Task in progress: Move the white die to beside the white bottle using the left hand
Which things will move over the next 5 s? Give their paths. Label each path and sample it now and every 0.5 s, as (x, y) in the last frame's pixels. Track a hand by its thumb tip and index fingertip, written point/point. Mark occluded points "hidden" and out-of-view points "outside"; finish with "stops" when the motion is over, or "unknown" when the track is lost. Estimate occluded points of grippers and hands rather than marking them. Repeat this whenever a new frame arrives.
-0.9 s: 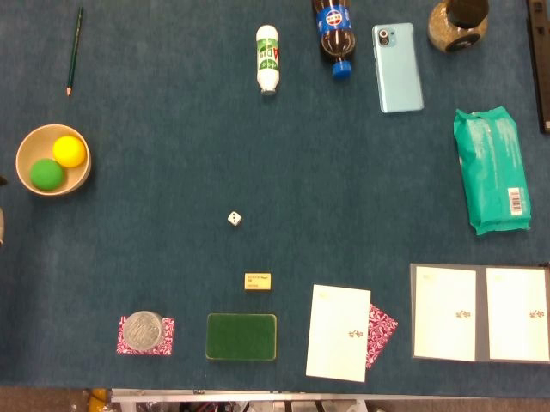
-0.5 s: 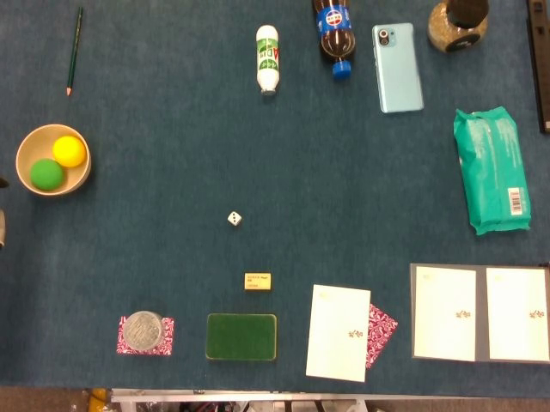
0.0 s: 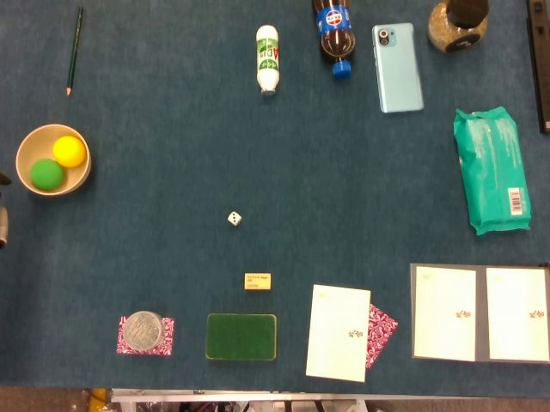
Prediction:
left robot hand: (3, 209)/(9, 182) (61, 211)/(71, 184) (121, 216)/(135, 187) (171, 225)/(189, 196) (201, 233)/(221, 209) (214, 228)/(234, 206) (225, 233)/(245, 214) (228, 228)/(248, 209) (228, 228)/(243, 214) stops

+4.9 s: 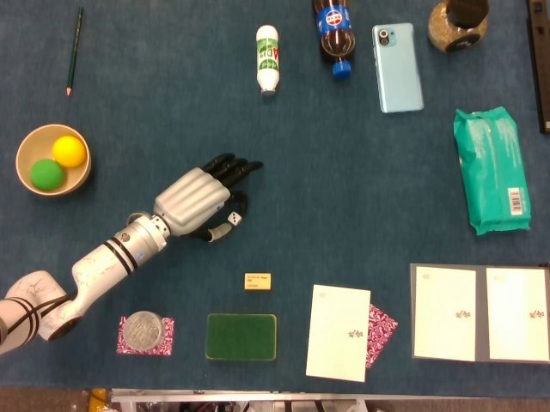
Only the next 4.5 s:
white die: (235, 219) (233, 221) (212, 183) (167, 196) (201, 128) (227, 74) stops
left robot hand: (229, 226)/(241, 214) (229, 226)/(238, 215) (209, 191)/(217, 176) (164, 204)/(169, 188) (145, 195)/(152, 161) (128, 187)/(137, 143) (109, 190)/(115, 163) (66, 195)/(70, 171) outside outside

